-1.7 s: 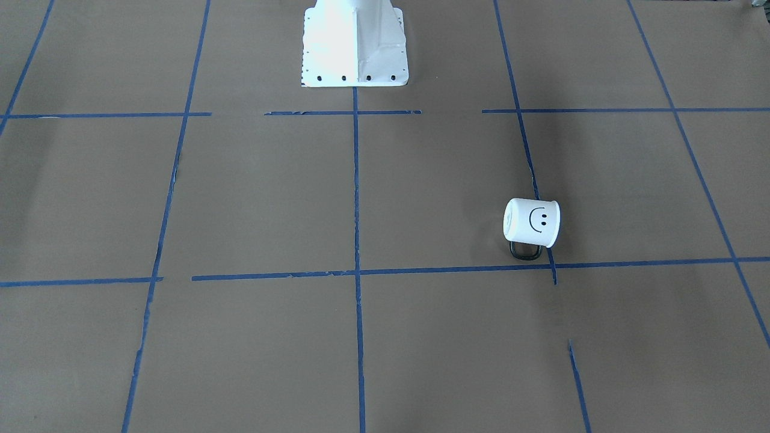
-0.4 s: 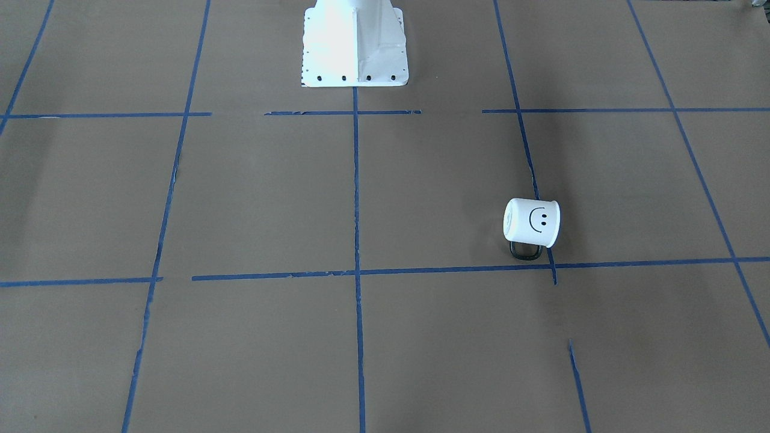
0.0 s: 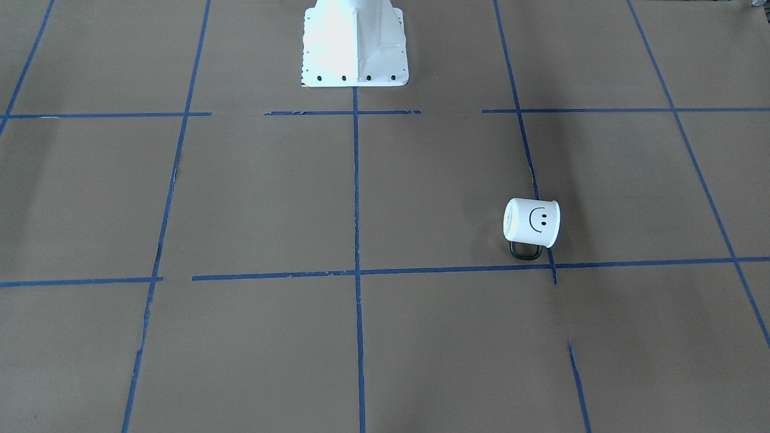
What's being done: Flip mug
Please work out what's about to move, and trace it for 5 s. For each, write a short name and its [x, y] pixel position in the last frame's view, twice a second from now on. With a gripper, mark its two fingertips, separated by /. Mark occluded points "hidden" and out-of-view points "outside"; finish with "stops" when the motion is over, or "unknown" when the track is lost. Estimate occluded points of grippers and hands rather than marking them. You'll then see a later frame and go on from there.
robot's left gripper: outside outside/[750, 177] [739, 198]/[710, 196] [694, 219]/[673, 219] [656, 228]/[644, 225] [611, 232]/[601, 228] [602, 232]/[588, 222] [599, 226]/[585, 210] [588, 233]/[581, 216] [565, 228]/[561, 212] [557, 227]/[552, 213]

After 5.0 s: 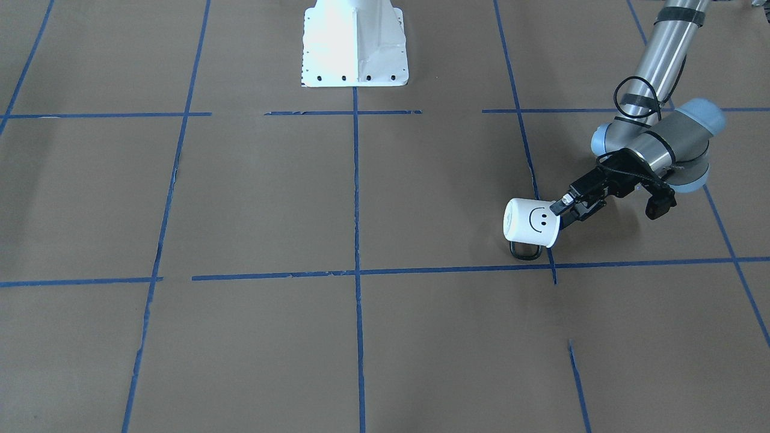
white smiley mug with black handle: [531, 225] [531, 225] [530, 224] [526, 222] [506, 237] [487, 251] [446, 248] [401, 240] [376, 230] [370, 222] [363, 222]
robot's left gripper: [556, 227]/[551, 213] [544, 227]/[538, 214] [533, 226]/[531, 221] [529, 218]/[528, 216] [529, 218]/[529, 217] [490, 244]/[489, 243] [420, 258]/[418, 258] [366, 245]/[363, 245] [357, 235]/[354, 235] [350, 231]/[347, 232] [344, 230]/[342, 231]

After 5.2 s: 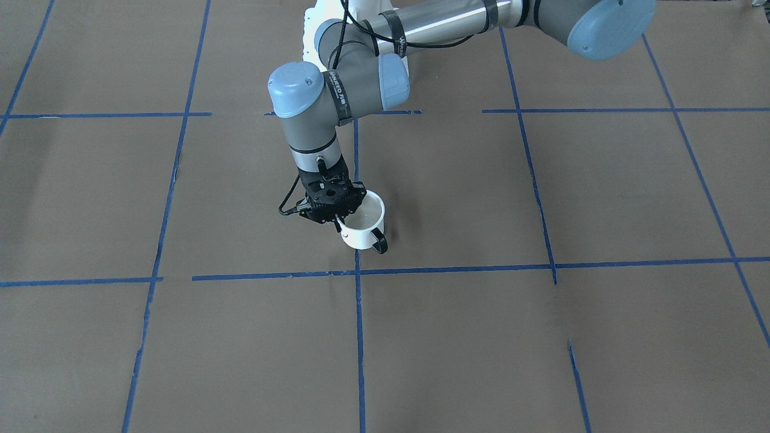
robot's left gripper: [342, 229]/[340, 230] [340, 227]/[337, 228] [349, 222]/[324, 230] [379, 220]/[331, 233] [493, 217]/[438, 223] [688, 185]/[626, 183] outside outside outside outside outside

